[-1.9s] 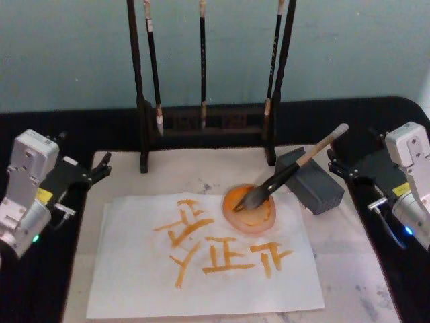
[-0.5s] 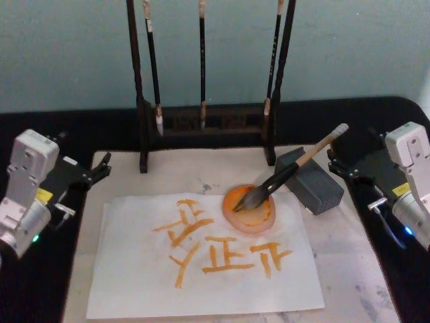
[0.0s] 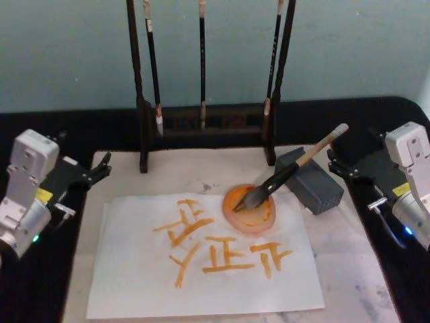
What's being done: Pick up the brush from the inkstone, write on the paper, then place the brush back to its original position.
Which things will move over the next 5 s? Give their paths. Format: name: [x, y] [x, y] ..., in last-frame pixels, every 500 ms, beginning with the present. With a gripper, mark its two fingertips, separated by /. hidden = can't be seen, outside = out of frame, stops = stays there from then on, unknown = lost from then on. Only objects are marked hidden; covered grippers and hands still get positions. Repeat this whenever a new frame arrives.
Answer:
robot's right gripper: [329, 150]/[368, 128] [329, 150]/[368, 127] [328, 143]/[366, 129] [325, 137]/[354, 144] [319, 130]/[342, 147] [316, 121]/[335, 142] [309, 121]/[328, 142] [309, 121]/[328, 140] [313, 126]/[323, 136] [318, 130]/[321, 133] [317, 128]/[321, 131]

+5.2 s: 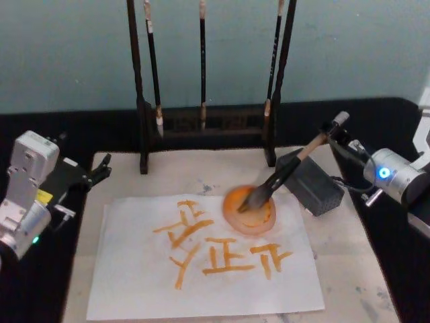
large calligraphy brush: [289, 168] [288, 158] [288, 148] [287, 138] [285, 153] [287, 178] [289, 208] [284, 218] [277, 222] [281, 221] [292, 217]
robot's right gripper: [318, 118]/[321, 121] [315, 92]/[319, 95] [307, 79]/[313, 80] [293, 81]/[299, 78] [282, 97]/[289, 92] [281, 127]/[286, 120] [280, 165]/[284, 157] [270, 175]/[274, 166] [263, 180]/[266, 171] [269, 181]/[273, 173] [280, 178]/[284, 170]

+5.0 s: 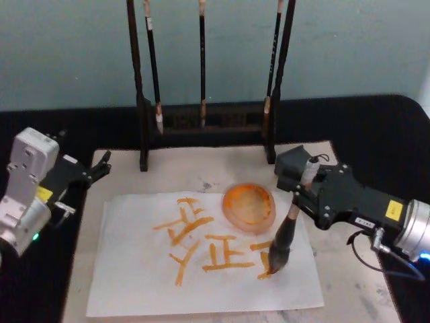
large calligraphy brush: [292, 217] [302, 215] [309, 210] [316, 204] [312, 181] [300, 145] [288, 146] [285, 156] [287, 159] [286, 162] [284, 166]
robot's right gripper: [280, 178]/[284, 170] [291, 176]/[295, 169] [302, 173]/[307, 165] [308, 166]/[313, 159] [309, 130]/[314, 124] [305, 86]/[311, 84] [303, 84]/[309, 86] [310, 103]/[314, 106] [317, 110]/[320, 114] [313, 117]/[317, 121] [312, 122]/[315, 126]

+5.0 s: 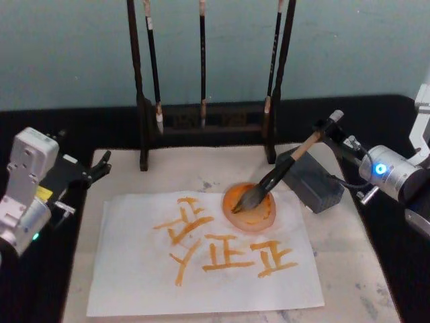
large calligraphy brush: [284, 166] [284, 168] [284, 172] [286, 174] stops
robot's right gripper: [312, 122]/[315, 126] [311, 123]/[315, 128] [310, 122]/[315, 129] [305, 116]/[319, 133] [303, 114]/[321, 137] [305, 121]/[324, 143] [310, 123]/[328, 146] [322, 133]/[340, 157] [321, 138]/[340, 157] [286, 156]/[320, 144] [272, 174]/[307, 148]

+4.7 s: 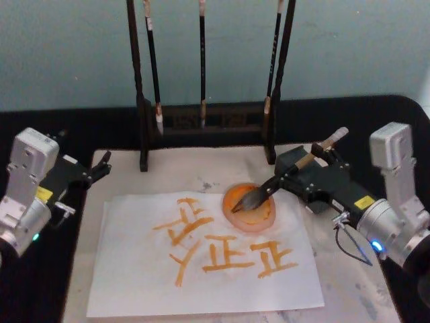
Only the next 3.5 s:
robot's right gripper: [277, 167]/[313, 146] [271, 175]/[306, 148] stops

